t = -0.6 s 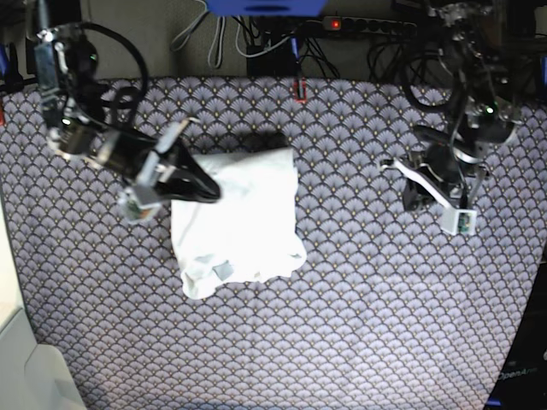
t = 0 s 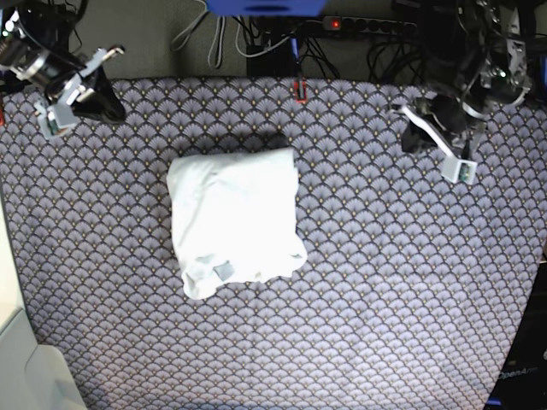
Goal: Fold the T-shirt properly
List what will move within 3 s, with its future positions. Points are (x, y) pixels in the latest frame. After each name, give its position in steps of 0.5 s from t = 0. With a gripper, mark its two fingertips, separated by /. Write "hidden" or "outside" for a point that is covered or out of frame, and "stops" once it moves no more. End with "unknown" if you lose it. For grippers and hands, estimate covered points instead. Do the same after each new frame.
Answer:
robot's left gripper: (403, 149)/(402, 149) (416, 81)/(415, 81) (406, 24)/(406, 24) (381, 11)/(381, 11) (377, 20)/(377, 20) (400, 27)/(400, 27) (402, 27)/(402, 27)
robot's right gripper: (125, 119)/(123, 120) (96, 60)/(95, 60) (118, 11)/(116, 12) outside (172, 16)/(171, 16) (168, 23)/(167, 23) (164, 24)/(163, 24)

